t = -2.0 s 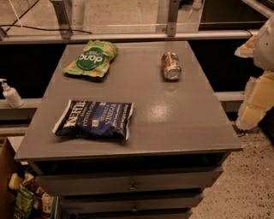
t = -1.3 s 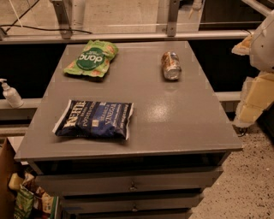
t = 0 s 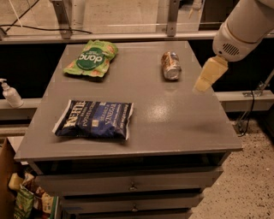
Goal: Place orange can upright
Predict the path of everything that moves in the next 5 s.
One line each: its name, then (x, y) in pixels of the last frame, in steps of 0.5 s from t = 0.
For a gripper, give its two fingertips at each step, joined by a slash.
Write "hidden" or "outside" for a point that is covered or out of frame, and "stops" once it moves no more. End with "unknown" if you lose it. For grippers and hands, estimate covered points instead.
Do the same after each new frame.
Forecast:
robot gripper: (197, 92)/(219, 39) (179, 81)/(214, 38) (167, 71)/(206, 36) (166, 68)/(208, 38) (164, 68)/(208, 42) (156, 69)/(205, 53) (149, 68)/(199, 56) (147, 65)/(197, 54) (145, 61)/(195, 52) (144, 58)/(193, 51) (144, 58)/(193, 50)

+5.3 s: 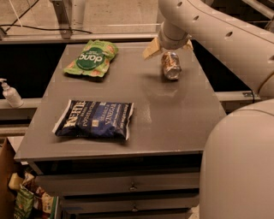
orange can: (171, 66) (171, 66) (171, 66) (174, 66) (177, 66) (179, 66) (179, 62) (180, 55) (178, 52) (175, 50) (173, 48)
robot gripper: (144, 59)/(192, 50) (146, 59)/(193, 51) (150, 61)/(197, 53) (161, 62)/(190, 57) (166, 63)/(188, 59) (167, 62)/(189, 58) (167, 55)/(188, 52) (167, 47)/(188, 45) (165, 41)/(183, 40) (162, 36)/(177, 36) (160, 32)/(172, 32)

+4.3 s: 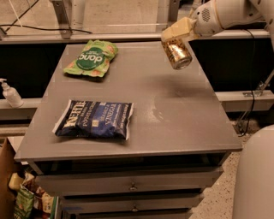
orange can: (176, 51) (173, 49) (174, 48) (176, 49) (178, 48) (182, 48) (186, 50) (191, 56) (194, 65) (196, 71) (197, 75)
robot gripper: (163, 38)/(179, 37) (161, 34)/(174, 33) (163, 34)/(173, 31) (167, 35)/(173, 31) (171, 35)/(176, 30) (177, 36)/(181, 30) (184, 40)/(187, 31) (191, 49)/(192, 35) (196, 61)/(194, 43) (198, 69)/(195, 48) (200, 74)/(197, 53)

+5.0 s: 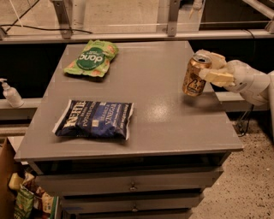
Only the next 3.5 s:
orange can: (197, 75) (199, 81) (200, 85) (201, 90) (201, 92) (200, 92) (200, 93) (199, 95)
robot gripper: (200, 74)/(197, 53) (203, 80)/(199, 59) (205, 86)/(200, 64) (207, 90)/(200, 68) (207, 92)/(199, 69) (206, 92)/(197, 70) (210, 98)/(196, 68) (221, 110)/(196, 64)

